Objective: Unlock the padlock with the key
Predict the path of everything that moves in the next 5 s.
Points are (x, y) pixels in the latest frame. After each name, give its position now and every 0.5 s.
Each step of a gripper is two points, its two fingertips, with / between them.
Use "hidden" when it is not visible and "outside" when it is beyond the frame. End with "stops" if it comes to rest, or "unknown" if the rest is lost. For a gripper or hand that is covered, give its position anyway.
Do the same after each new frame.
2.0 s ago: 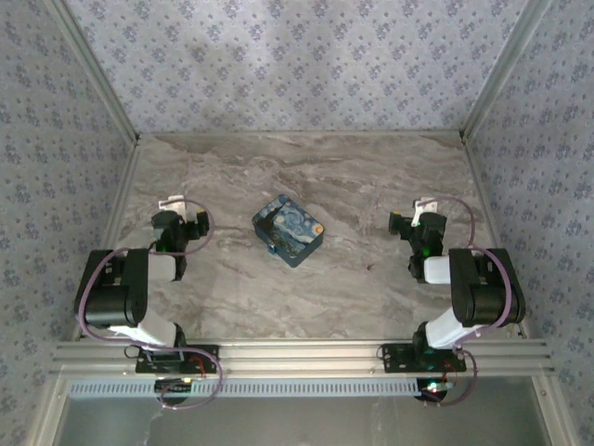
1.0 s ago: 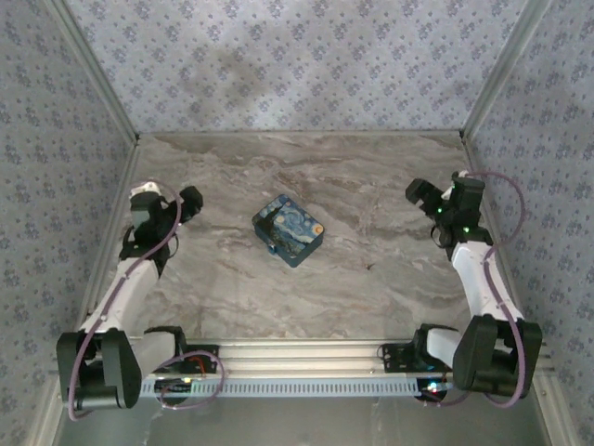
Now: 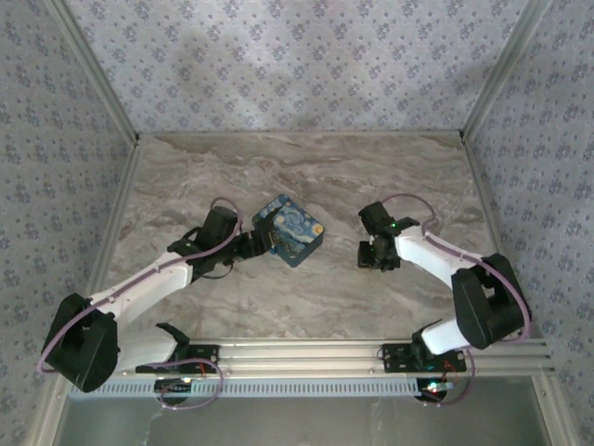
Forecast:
small metal key: (370, 266) (370, 266) (370, 266) (370, 266) (371, 267) (371, 270) (371, 272) (372, 270) hidden hidden (325, 200)
robot's left gripper: (245, 249)/(267, 241) (246, 251)/(268, 242) (245, 251)/(267, 242) (245, 253)/(267, 244) (245, 253)/(267, 244) (245, 253)/(267, 244) (244, 256)/(266, 247) (243, 256)/(265, 246) (258, 204)/(279, 195) (286, 178)/(302, 170) (303, 190)/(319, 185)
robot's right gripper: (365, 263)/(378, 264) (360, 262)/(370, 262) (362, 264)/(368, 264) (362, 264)/(368, 263) (363, 263)/(371, 262) (364, 265)/(372, 264) (369, 267)/(369, 267) (367, 256)/(367, 256) (346, 219)/(347, 219) (332, 201)/(333, 201) (329, 202)/(330, 202)

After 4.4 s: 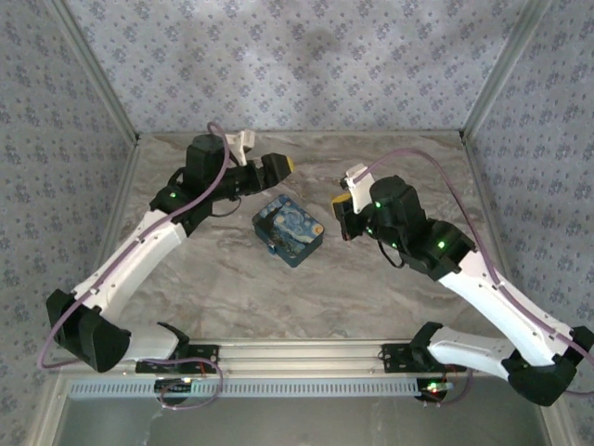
small metal key: hidden (325, 200) (323, 200) (321, 200) (321, 201) (321, 198) (322, 191) (324, 185) (321, 183) (320, 181) (331, 183)
robot's left gripper: (276, 174)/(292, 166) (301, 189)/(317, 183) (312, 196)/(325, 193) (321, 192)/(321, 192) (320, 192)/(320, 192) (318, 185)/(318, 185) (323, 178)/(323, 178) (323, 177)/(323, 177) (322, 175)/(322, 175) (320, 174)/(320, 174) (287, 183)/(300, 180)
robot's right gripper: (335, 202)/(336, 202) (330, 202)/(330, 201) (326, 204)/(327, 204) (326, 205)/(326, 204) (327, 207)/(339, 201) (344, 189)/(354, 189) (334, 182)/(338, 182) (326, 185)/(330, 185) (324, 187)/(326, 187) (323, 185)/(323, 185) (337, 186)/(337, 186)

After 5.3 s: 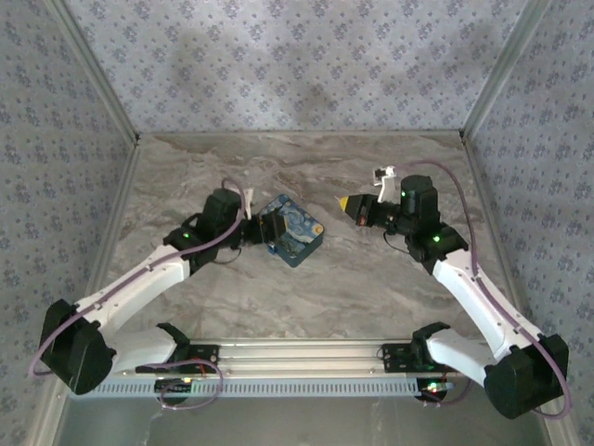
Starry Night tin box: (289, 230) (290, 228) (297, 217) (299, 215) (300, 213) (300, 212) (301, 211) (306, 210) stops
small blue padlock: (271, 249) hidden hidden hidden hidden hidden (298, 235) (304, 234) (309, 233) stops
small metal key: (338, 198) (339, 211) (343, 219) hidden hidden hidden hidden hidden hidden hidden hidden
robot's left gripper: (268, 227)/(285, 224) (275, 259)/(292, 257) (296, 242)/(313, 241) (304, 236)/(321, 235) (283, 243)/(308, 244) (284, 235)/(308, 242) (291, 237)/(312, 246) (306, 238)/(322, 249) (312, 237)/(324, 247) (300, 236)/(317, 246) (302, 235)/(322, 246)
robot's right gripper: (343, 202)/(343, 202) (344, 212)/(345, 212) (347, 218)/(348, 218) (349, 220)/(350, 220) (331, 169)/(332, 169) (319, 162)/(319, 162) (313, 166)/(314, 166) (311, 170)/(311, 170) (308, 177)/(309, 177) stops

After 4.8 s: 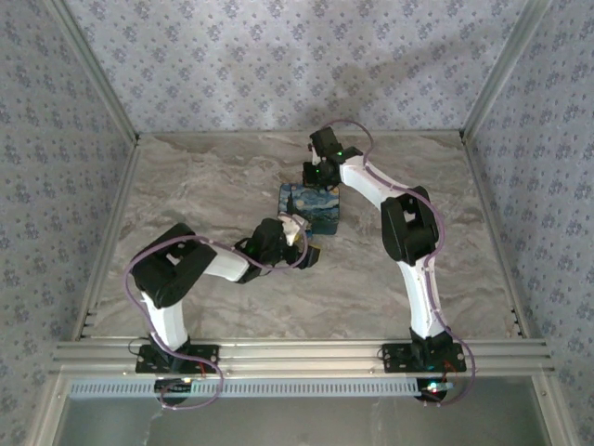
robot's left gripper: (299, 237)/(318, 249) (304, 233)/(324, 245) (309, 233)/(327, 246) (317, 234)/(331, 243) (317, 232)/(330, 238) (314, 231)/(326, 235) (298, 229)/(315, 233) (295, 229)/(312, 234) (303, 231)/(319, 236) (301, 229)/(318, 234) (310, 231)/(323, 235)

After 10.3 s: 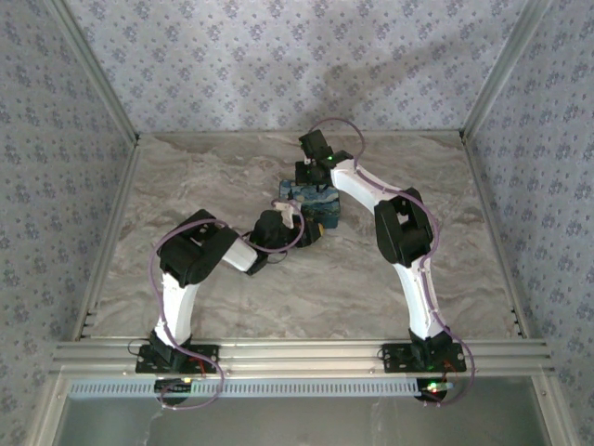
robot's right gripper: (305, 177)/(305, 177) (305, 177)/(305, 177) (305, 178)/(305, 177) (304, 178)/(305, 178) (305, 177)/(305, 177) (305, 177)/(305, 177) (304, 177)/(305, 177) (304, 178)/(304, 178) (303, 179)/(304, 179) (312, 181)/(313, 181) (328, 179)/(328, 179)

